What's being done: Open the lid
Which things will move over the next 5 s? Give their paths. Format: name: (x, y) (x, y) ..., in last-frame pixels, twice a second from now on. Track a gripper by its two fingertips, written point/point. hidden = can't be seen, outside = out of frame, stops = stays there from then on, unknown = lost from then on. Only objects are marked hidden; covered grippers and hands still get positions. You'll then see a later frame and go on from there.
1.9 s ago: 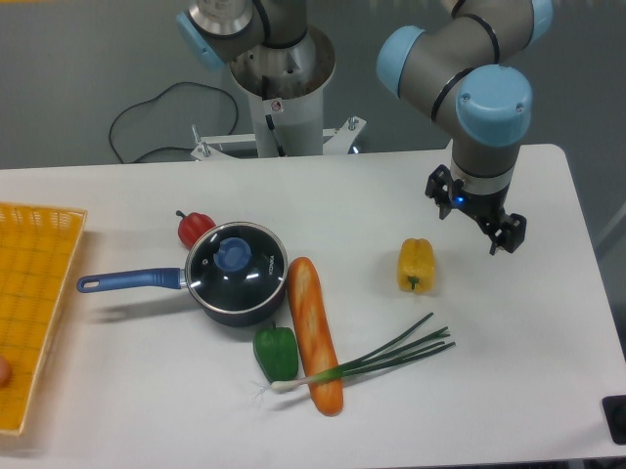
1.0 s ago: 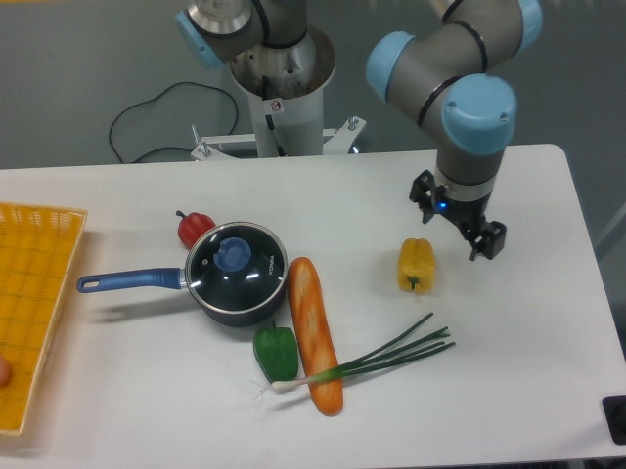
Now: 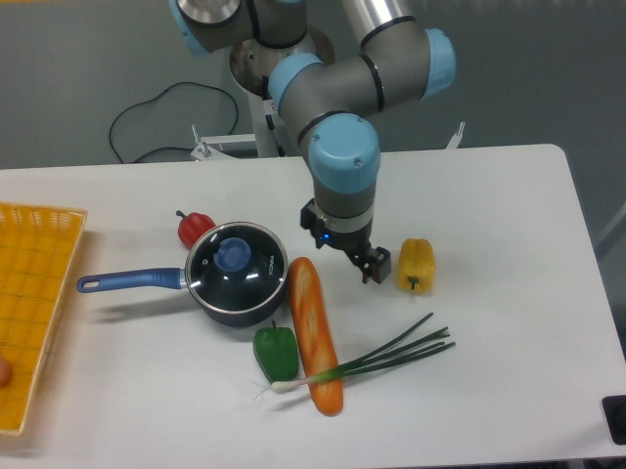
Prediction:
gripper: (368, 278)/(325, 245) (344, 268)/(293, 246) (302, 266)/(251, 245) (285, 267)/(235, 246) (262, 272)/(212, 253) (248, 274)/(199, 254) (249, 274)/(201, 254) (254, 270)/(207, 251) (253, 266)/(206, 247) stops

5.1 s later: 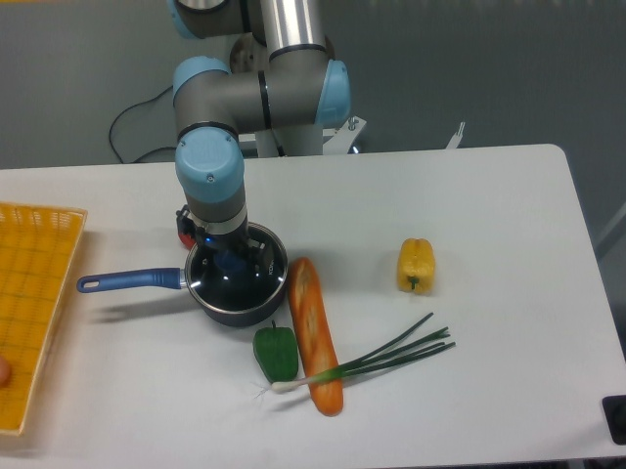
gripper: (253, 266)/(205, 245) (254, 264)/(207, 244) (254, 263)/(207, 243) (254, 264)/(207, 244) (254, 266)/(207, 246) (252, 265)/(209, 247) (248, 265)/(214, 251) (249, 267)/(216, 253) (246, 267)/(219, 255) (244, 267)/(222, 258) (246, 272)/(224, 263)

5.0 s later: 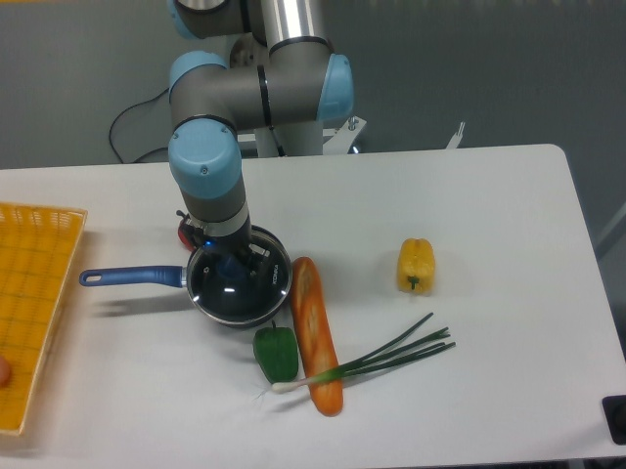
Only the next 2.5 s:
glass lid with blue knob: (240, 275) (260, 279) (283, 277) (308, 275) (334, 271) (339, 267)
gripper: (246, 272)/(224, 263) (263, 276)/(241, 265) (291, 273)/(270, 261) (315, 270)/(295, 257) (342, 266)/(322, 252) (347, 262)/(328, 248)

